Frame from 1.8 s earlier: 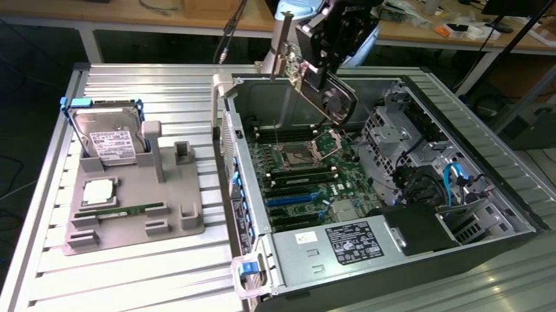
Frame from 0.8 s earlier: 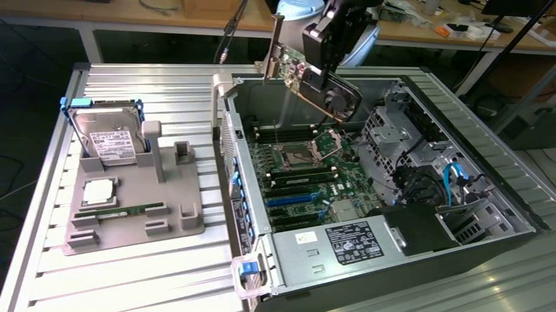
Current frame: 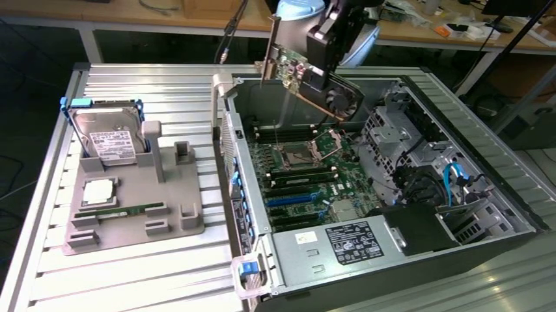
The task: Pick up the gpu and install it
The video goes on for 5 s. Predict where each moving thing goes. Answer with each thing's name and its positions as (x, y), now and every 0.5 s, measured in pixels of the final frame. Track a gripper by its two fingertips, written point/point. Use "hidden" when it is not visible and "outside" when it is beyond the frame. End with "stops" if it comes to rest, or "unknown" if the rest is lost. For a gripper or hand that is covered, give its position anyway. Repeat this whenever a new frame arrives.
graphics card: (314, 84) (314, 84) (313, 84) (313, 83) (313, 83) (320, 83) (329, 83) stops
black two-finger gripper: (315, 89)/(321, 85) (316, 90)/(321, 85) (316, 91)/(321, 86) (317, 92)/(321, 86) (318, 92)/(322, 87) (326, 92)/(329, 87) (336, 92)/(338, 87) (339, 92)/(340, 87) stops

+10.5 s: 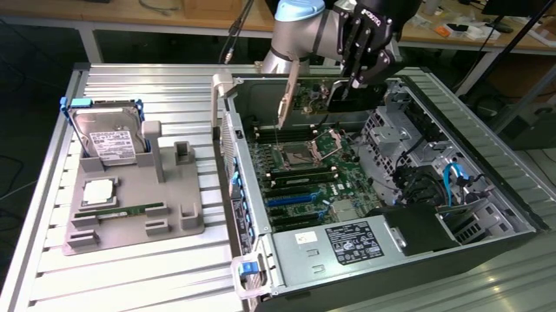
graphics card: (332, 95) (332, 96) (331, 99) (329, 104) (327, 108) (324, 114) (322, 119) (320, 123) (319, 127) (317, 131) (316, 134)
black two-finger gripper: (348, 101)/(347, 95) (348, 101)/(347, 96) (347, 104)/(345, 99) (345, 109)/(343, 104) (342, 114)/(341, 109) (340, 119)/(338, 114) (338, 124)/(336, 119) (335, 128)/(334, 123) (334, 132)/(332, 127) (332, 136)/(330, 131) (330, 139)/(329, 134)

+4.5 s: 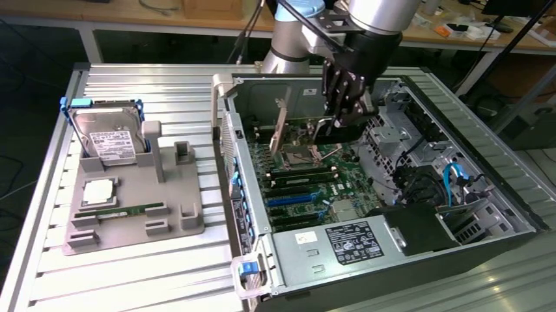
graphics card: (317, 131) (316, 134) (315, 137) (314, 140) (314, 140) (314, 142) (315, 144) (315, 146) stops
black two-finger gripper: (332, 136)/(330, 131) (330, 139)/(329, 134) (329, 142)/(327, 137) (328, 145)/(326, 140) (328, 145)/(326, 140) (329, 147)/(327, 142) (330, 149)/(328, 144) (330, 151)/(328, 146) (330, 152)/(328, 146) stops

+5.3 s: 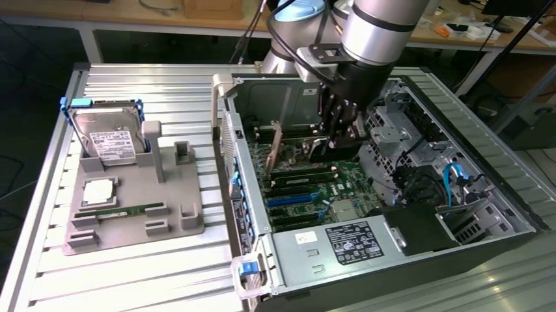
graphics card: (313, 151) (312, 154) (311, 157) (309, 160) (309, 163) (308, 165) (308, 168) (305, 170) (303, 173) (301, 175) (298, 178)
black two-finger gripper: (327, 156)/(325, 151) (326, 158)/(324, 153) (324, 161)/(323, 155) (323, 164)/(321, 159) (323, 166)/(321, 161) (322, 169)/(320, 164) (321, 172)/(320, 166) (319, 174)/(317, 168) (317, 176)/(315, 170) (314, 178)/(313, 173) (312, 181)/(311, 176)

